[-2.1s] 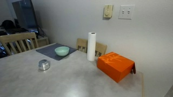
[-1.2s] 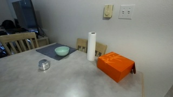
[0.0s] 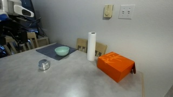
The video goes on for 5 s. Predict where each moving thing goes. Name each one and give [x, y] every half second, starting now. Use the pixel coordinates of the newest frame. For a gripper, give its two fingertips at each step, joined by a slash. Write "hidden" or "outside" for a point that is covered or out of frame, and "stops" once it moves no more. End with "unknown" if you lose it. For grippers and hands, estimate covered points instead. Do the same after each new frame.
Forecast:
gripper: [21, 49]/[5, 45] [24, 58]/[9, 53] [32, 57]/[19, 54] [35, 63]/[23, 60] [40, 60]/[28, 58] [44, 61]/[34, 60] [46, 62]/[35, 62] [47, 62]/[36, 62] [49, 62]/[39, 62] [49, 62]/[41, 62] [49, 62]/[41, 62]

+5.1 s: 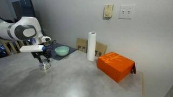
round silver jar lid: [44, 61] [48, 61] [51, 62] [54, 63] [57, 67] [61, 68] [63, 67] [65, 67] [67, 66] [70, 64] [69, 65]
gripper: [49, 61]/[41, 62] [49, 57]/[42, 57] [56, 58]/[49, 56] [60, 64]/[53, 62] [61, 69]/[55, 67] [64, 70]/[58, 67] [66, 68]/[60, 66] [68, 68]/[62, 67] [70, 67]/[65, 66] [73, 65]/[67, 64] [72, 66]/[66, 64]

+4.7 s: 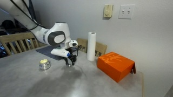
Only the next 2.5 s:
round silver jar lid: [70, 64] [69, 65] [68, 66] [68, 67] [64, 66] [62, 66]
gripper: [73, 65]/[67, 64] [71, 67]/[66, 65] [72, 68]/[66, 67] [72, 69]/[64, 66] [68, 68]/[60, 65] [56, 61]/[48, 59]

